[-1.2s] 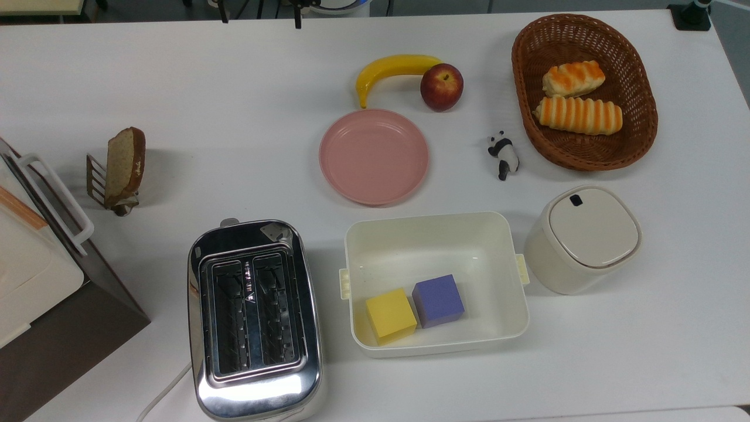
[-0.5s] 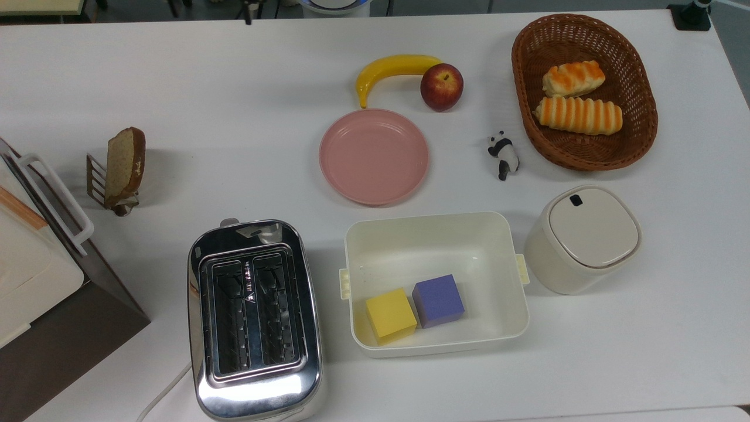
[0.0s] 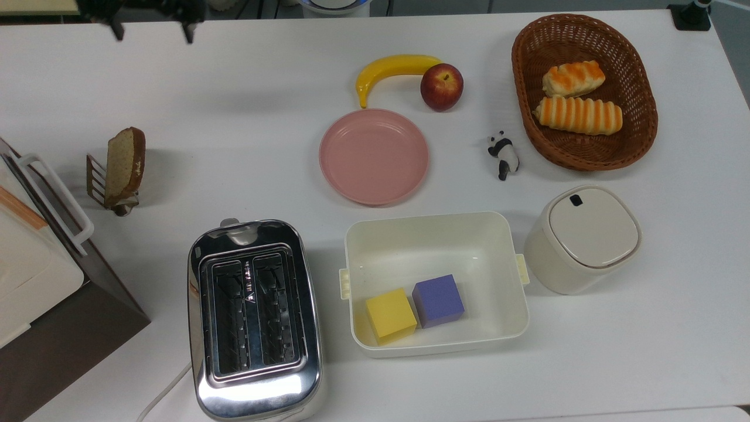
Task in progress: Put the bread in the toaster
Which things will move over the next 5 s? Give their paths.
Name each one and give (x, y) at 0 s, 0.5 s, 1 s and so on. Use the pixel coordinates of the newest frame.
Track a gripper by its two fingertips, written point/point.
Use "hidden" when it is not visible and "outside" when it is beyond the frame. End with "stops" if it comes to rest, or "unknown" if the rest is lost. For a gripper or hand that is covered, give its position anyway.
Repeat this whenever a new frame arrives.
slice of bread: (125, 168) (125, 168) (123, 169) (110, 169) (110, 174) (147, 195) (185, 216) (272, 280) (280, 298) (273, 316) (264, 318)
gripper: (124, 35)/(189, 38) (101, 97)/(162, 101) (120, 138)/(155, 139) (111, 138)/(118, 138) (108, 141)/(115, 141) (123, 134)/(132, 134) (182, 162)/(192, 162) (280, 240)/(288, 239) (278, 252)/(289, 250) (254, 231)/(291, 226) (249, 174)/(320, 163)

